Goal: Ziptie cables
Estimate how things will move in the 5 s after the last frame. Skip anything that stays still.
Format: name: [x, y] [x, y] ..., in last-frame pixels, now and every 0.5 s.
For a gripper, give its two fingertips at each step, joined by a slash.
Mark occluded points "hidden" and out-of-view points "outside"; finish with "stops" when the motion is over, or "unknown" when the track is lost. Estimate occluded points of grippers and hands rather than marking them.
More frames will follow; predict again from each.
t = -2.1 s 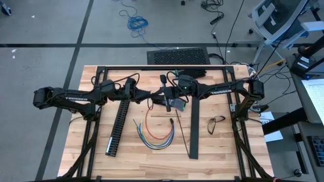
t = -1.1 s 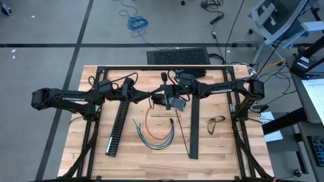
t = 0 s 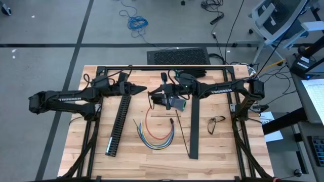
black zip tie: [151, 100] [151, 100] [151, 100] [151, 100] [151, 100] [151, 98] [151, 96] [153, 91] [152, 91] [147, 100] [146, 100]
robot's left gripper: [147, 88]/[145, 87] [149, 90]/[148, 90] [149, 89]/[147, 88] [148, 86]/[147, 85] [149, 89]/[148, 88] [149, 90]/[147, 89] [148, 89]/[147, 88] [145, 89]/[143, 90] [138, 91]/[138, 98] [145, 100]/[143, 102] [146, 107]/[145, 110]
robot's right gripper: [149, 93]/[149, 93] [149, 93]/[149, 93] [149, 93]/[149, 93] [149, 93]/[149, 93] [149, 93]/[149, 93] [149, 91]/[149, 91] [149, 91]/[149, 91] [149, 90]/[149, 90] [152, 67]/[152, 67] [146, 80]/[146, 80] [145, 80]/[145, 80]

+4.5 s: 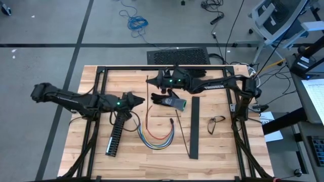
robot's left gripper: [145, 100]/[143, 102] [146, 107]/[145, 110] [145, 114]/[144, 117] [145, 117]/[145, 117] [146, 110]/[146, 110] [146, 107]/[146, 107] [146, 102]/[146, 102] [146, 97]/[146, 97] [146, 102]/[146, 102] stops
robot's right gripper: [146, 80]/[146, 80] [145, 80]/[145, 80] [145, 79]/[145, 79] [145, 78]/[145, 78] [143, 84]/[143, 84] [143, 86]/[143, 86] stops

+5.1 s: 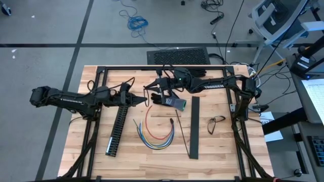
robot's left gripper: [147, 99]/[147, 99] [147, 99]/[147, 99] [146, 100]/[146, 100] [147, 100]/[147, 100] [147, 98]/[147, 98] [147, 96]/[147, 96] [144, 93]/[144, 93] [144, 93]/[143, 92] [145, 96]/[143, 94] [144, 100]/[143, 100] [140, 89]/[139, 89]
robot's right gripper: [144, 87]/[144, 87] [145, 88]/[145, 88] [144, 88]/[144, 88] [144, 90]/[144, 90] [144, 92]/[144, 92] stops

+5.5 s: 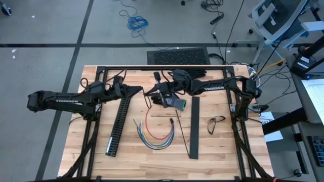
robot's left gripper: [143, 88]/[141, 87] [145, 89]/[144, 88] [145, 89]/[143, 88] [145, 89]/[143, 89] [144, 90]/[144, 90] [145, 89]/[144, 88] [145, 90]/[144, 90] [145, 91]/[145, 91] [143, 86]/[143, 86] [139, 79]/[139, 79] [137, 74]/[137, 74]
robot's right gripper: [145, 94]/[145, 94] [145, 95]/[145, 95] [145, 95]/[145, 95] [145, 94]/[145, 94] [144, 93]/[144, 93] [144, 93]/[144, 93] [144, 93]/[144, 93] [144, 92]/[144, 92] [145, 96]/[145, 96] [145, 101]/[145, 101] [146, 105]/[146, 105]

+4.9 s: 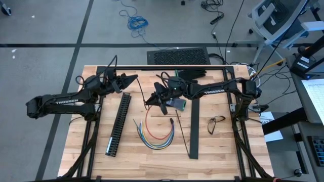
black zip tie: [143, 95] [141, 92] [139, 88] [142, 98] [145, 108] [146, 110] [146, 110] [146, 110] [146, 110] hidden hidden
black zip tie: [182, 133] [182, 133] [182, 133] [182, 133] [182, 133] [182, 133] [180, 133] [173, 132] stops
flat black duct cover: [194, 127] [194, 127] [194, 127] [194, 127] [194, 127] [194, 127] [192, 127] [180, 127] stops
robot's left gripper: [137, 75]/[137, 75] [134, 70]/[134, 70] [127, 64]/[127, 64] [126, 63]/[126, 64] [131, 72]/[128, 75] [139, 102]/[138, 106] [138, 103]/[139, 107] [137, 93]/[139, 97] [134, 94]/[135, 99] [125, 89]/[126, 93] [122, 87]/[123, 91]
robot's right gripper: [146, 104]/[146, 104] [147, 105]/[147, 105] [147, 105]/[147, 105] [148, 105]/[148, 104] [167, 114]/[168, 110] [189, 124]/[190, 120] [185, 138]/[188, 135] [159, 122]/[161, 119] [149, 116]/[150, 114] stops

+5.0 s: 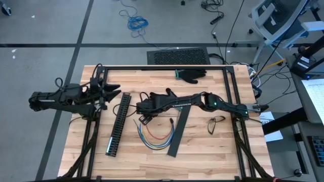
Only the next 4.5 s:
robot's right gripper: [148, 116]/[152, 113] [148, 117]/[151, 115] [151, 117]/[152, 117] [153, 114]/[153, 114] [151, 110]/[151, 110] [154, 115]/[158, 112] [151, 115]/[154, 112] [154, 115]/[154, 115] [158, 112]/[158, 112] [174, 121]/[174, 121]

